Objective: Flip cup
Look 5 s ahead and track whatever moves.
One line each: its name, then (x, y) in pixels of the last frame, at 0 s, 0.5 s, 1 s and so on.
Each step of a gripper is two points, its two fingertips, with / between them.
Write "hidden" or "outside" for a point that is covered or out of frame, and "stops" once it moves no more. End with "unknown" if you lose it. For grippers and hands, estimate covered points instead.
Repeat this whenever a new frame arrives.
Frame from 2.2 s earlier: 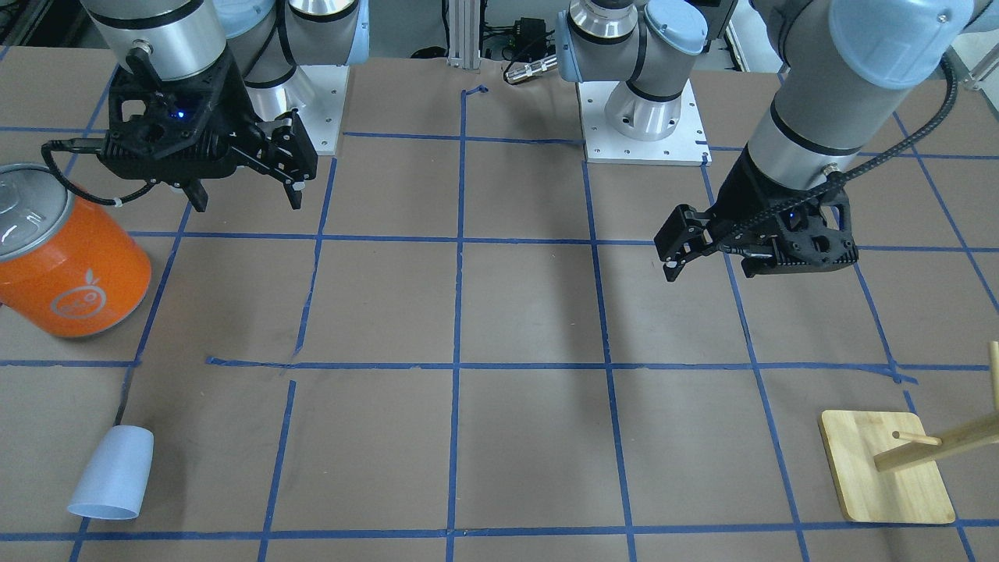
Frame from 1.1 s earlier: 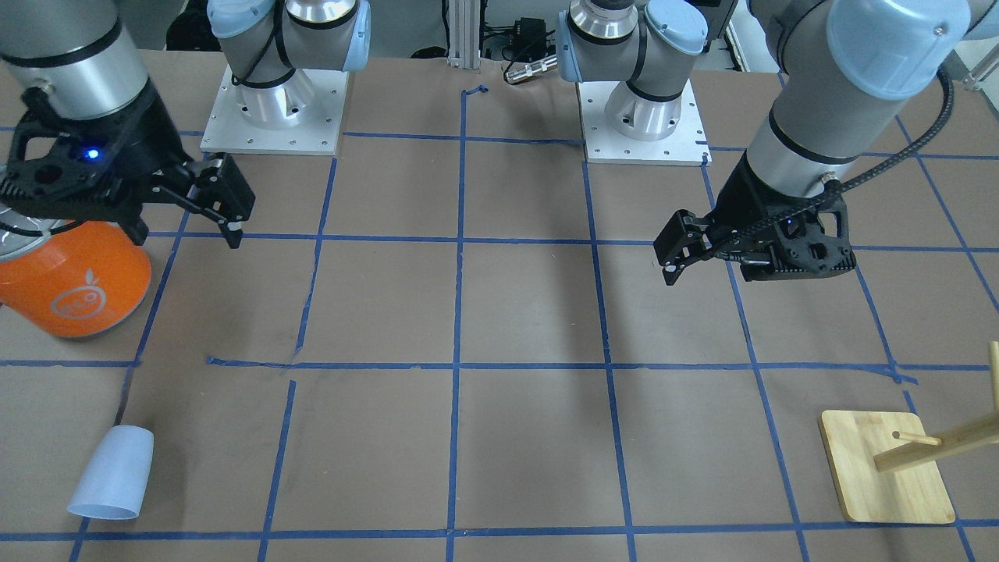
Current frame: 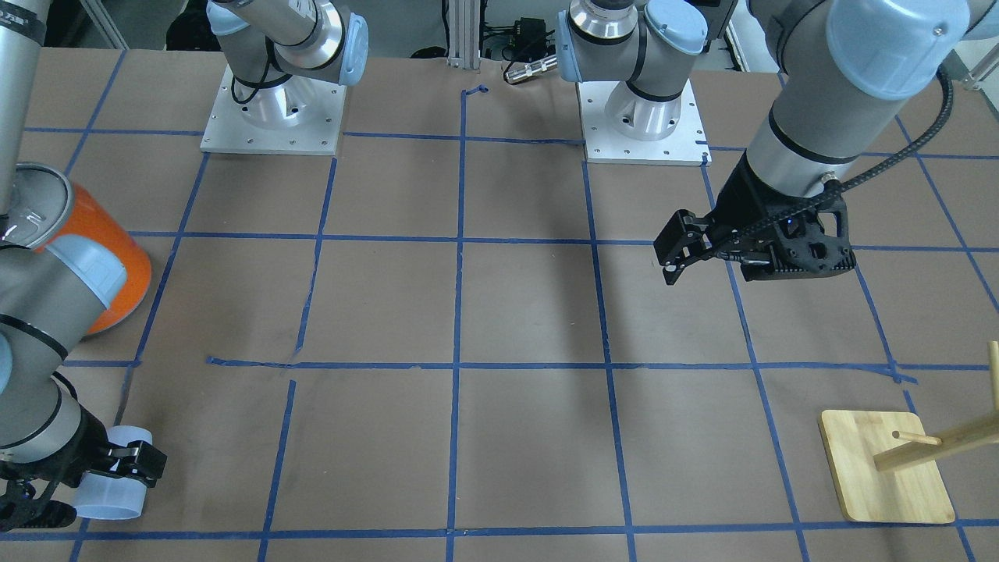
light blue cup: (114, 473) (116, 475) (117, 476) (119, 474) (120, 472) (203, 449) (334, 413) (464, 378) (480, 367) (484, 359) (486, 362)
robot's left gripper: (741, 275)/(670, 279) (742, 275)/(672, 280) (744, 274)/(673, 279) (744, 274)/(673, 278) (745, 273)/(674, 278) (749, 270)/(678, 276) (749, 270)/(678, 275) (757, 272)/(686, 278) (773, 267)/(702, 275) stops
robot's right gripper: (151, 479)/(81, 479) (155, 488)/(86, 490) (159, 482)/(89, 493) (165, 469)/(94, 491) (154, 465)/(94, 487) (239, 451)/(180, 484) (408, 410)/(371, 452) (486, 358)/(473, 403) (488, 339)/(488, 382) stops

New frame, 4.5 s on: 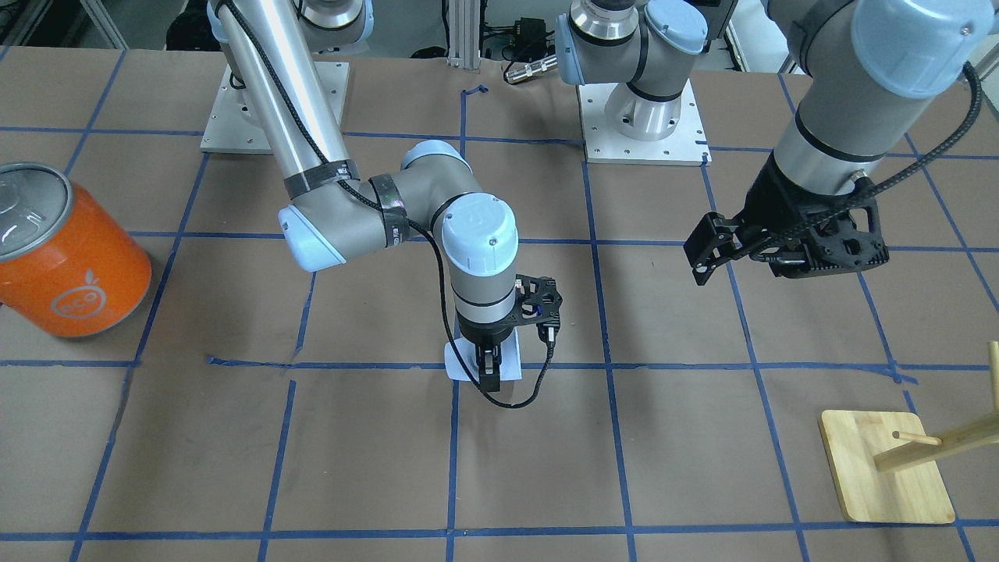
light blue cup: (484, 359) (486, 362) (488, 365) (490, 367) (490, 369) (490, 370) (490, 370) (490, 370) (489, 371) (487, 373) (522, 386)
robot's left gripper: (769, 271)/(700, 280) (769, 272)/(700, 281) (769, 272)/(700, 281) (769, 272)/(700, 281) (768, 273)/(699, 281) (746, 295)/(680, 302) (642, 362)/(590, 359) (567, 377)/(521, 372) (533, 378)/(490, 375) (519, 376)/(482, 376) (496, 380)/(491, 380)
robot's right gripper: (489, 338)/(491, 380) (493, 343)/(494, 385) (492, 343)/(493, 385) (491, 340)/(492, 391) (477, 336)/(472, 391) (398, 302)/(369, 363) (313, 254)/(255, 311) (273, 196)/(185, 226) (255, 199)/(165, 203) stops

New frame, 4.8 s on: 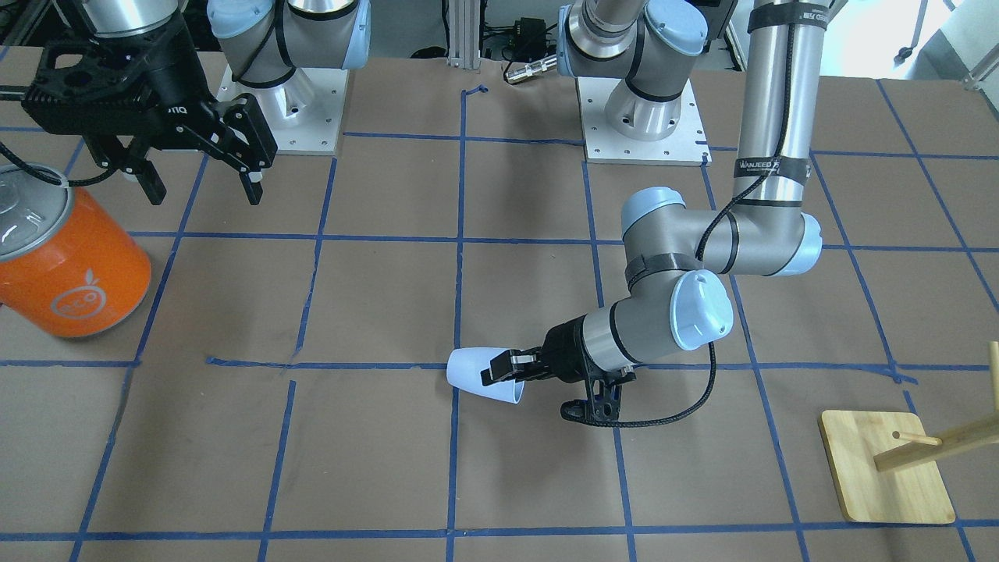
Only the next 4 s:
light blue cup: (485, 375) (567, 400) (648, 426) (708, 445) (710, 444) (713, 443) (712, 439) stops
robot's left gripper: (502, 378)/(484, 379) (509, 393)/(506, 393) (590, 423)/(585, 423) (700, 449)/(695, 449) (703, 462)/(698, 462) (700, 456)/(695, 456) (724, 430)/(682, 431) (769, 313)/(694, 314) (773, 233)/(697, 235)

